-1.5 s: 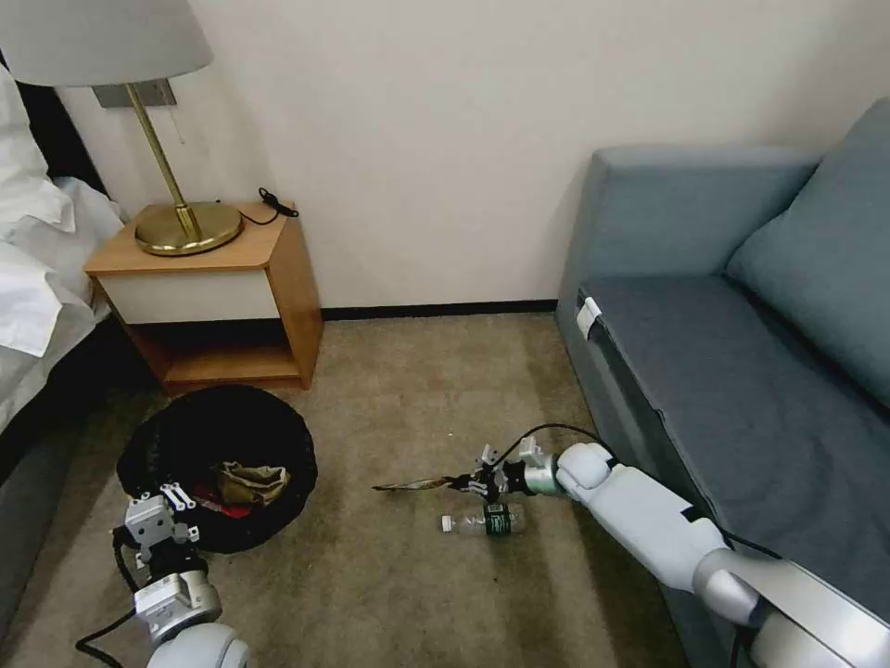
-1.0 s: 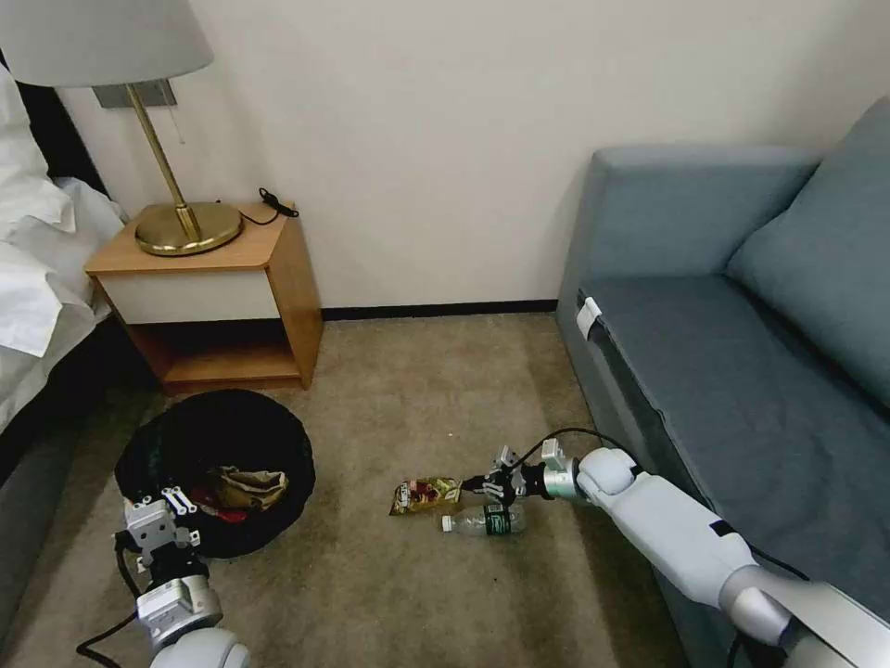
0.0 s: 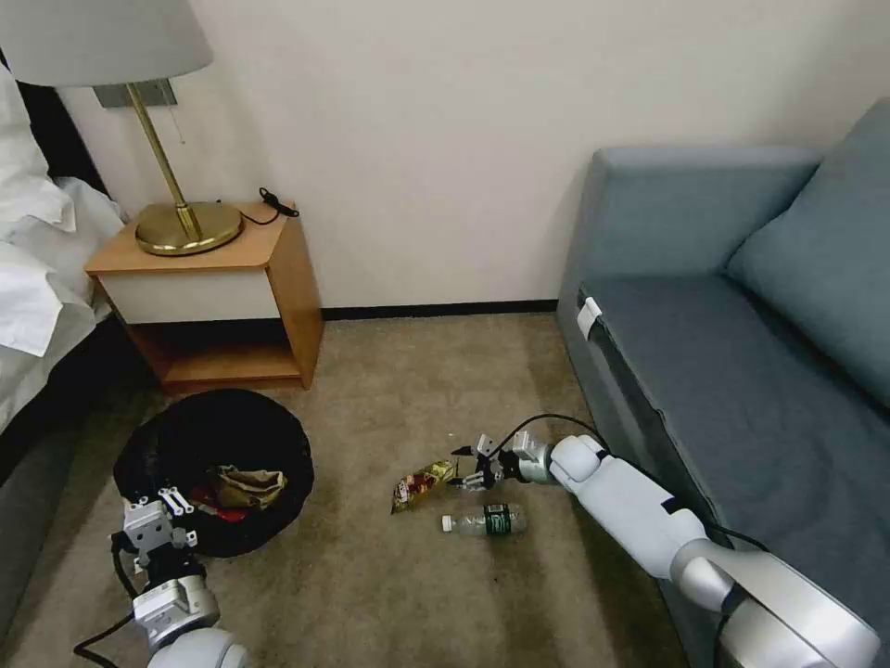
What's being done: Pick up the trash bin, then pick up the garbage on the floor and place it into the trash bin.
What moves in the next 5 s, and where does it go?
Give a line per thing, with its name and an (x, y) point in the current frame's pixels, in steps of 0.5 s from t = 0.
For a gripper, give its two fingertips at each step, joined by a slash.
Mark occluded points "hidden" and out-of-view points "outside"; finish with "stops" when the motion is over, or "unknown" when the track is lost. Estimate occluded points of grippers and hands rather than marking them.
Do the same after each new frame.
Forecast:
trash bin with black liner: (213, 473) (216, 474) (219, 476) (215, 477) (213, 478) (224, 473) (238, 465) (253, 460) (269, 457) (269, 456) (255, 460)
gold snack wrapper: (424, 486) (425, 488) (425, 491) (427, 482) (421, 470) (394, 439) (362, 404) (334, 410) (310, 443) (289, 472) (279, 488)
robot's left gripper: (148, 467)/(148, 467) (149, 471)/(149, 471) (154, 471)/(155, 471) (150, 472)/(150, 472) (148, 475)/(149, 474) (150, 472)/(150, 471) (168, 458)/(168, 458) (199, 442)/(199, 442) (215, 444)/(215, 444) (210, 442)/(211, 442) (194, 448)/(194, 448)
robot's right gripper: (456, 454)/(448, 480) (460, 437)/(450, 482) (448, 449)/(439, 496) (443, 461)/(438, 486) (439, 472)/(438, 476) (439, 457)/(438, 461) (404, 387)/(403, 390) (320, 439)/(319, 443) (304, 434)/(298, 451) (330, 409)/(315, 454) (415, 433)/(409, 484)

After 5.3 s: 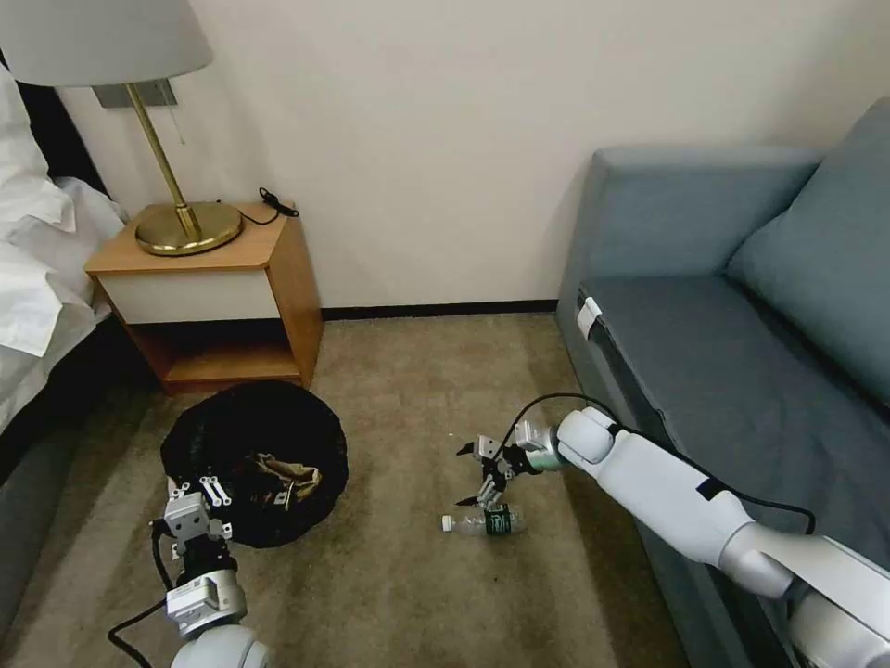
trash bin with black liner: (254, 463) (257, 468) (257, 468) (257, 468) (256, 466) (255, 462) (265, 458) (273, 456) (274, 454) (268, 447) (251, 441)
gold snack wrapper: (278, 491) (281, 497) (281, 496) (281, 496) (280, 493) (278, 489) (287, 487) (292, 484) (289, 480) (283, 476) (271, 465)
clear plastic bottle with green label: (484, 521) (484, 521) (485, 519) (485, 518) (483, 521) (464, 447) (373, 423) (307, 422) (306, 437) (293, 450) (292, 441)
robot's left gripper: (194, 449)/(194, 449) (195, 455)/(196, 455) (199, 457)/(199, 457) (197, 455)/(197, 454) (195, 453)/(195, 453) (193, 449)/(193, 449) (200, 446)/(201, 446) (216, 443)/(216, 443) (214, 443)/(215, 443) (204, 447)/(205, 447) (169, 449)/(169, 449)
robot's right gripper: (424, 436)/(419, 487) (471, 465)/(470, 511) (484, 488)/(484, 535) (487, 500)/(488, 524) (485, 513)/(486, 526) (468, 454)/(467, 467) (402, 390)/(396, 400) (304, 418)/(296, 430) (332, 430)/(318, 456) (330, 391)/(304, 435) (384, 328)/(356, 361)

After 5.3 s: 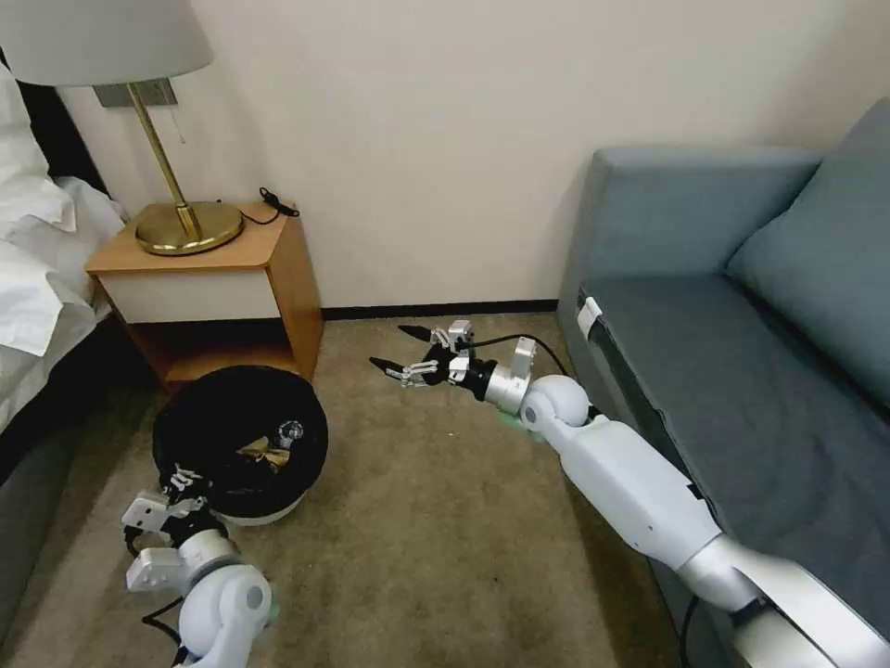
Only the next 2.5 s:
trash bin with black liner: (241, 444) (238, 463) stops
robot's left gripper: (170, 462)/(170, 462) (175, 481)/(178, 476) (140, 492)/(182, 465) (151, 454)/(231, 437) (154, 447)/(234, 429) (154, 447)/(234, 428)
robot's right gripper: (403, 329)/(377, 360) (407, 331)/(381, 363) (431, 321)/(400, 344) (506, 343)/(467, 349) (528, 373)/(488, 376) (527, 372)/(487, 375)

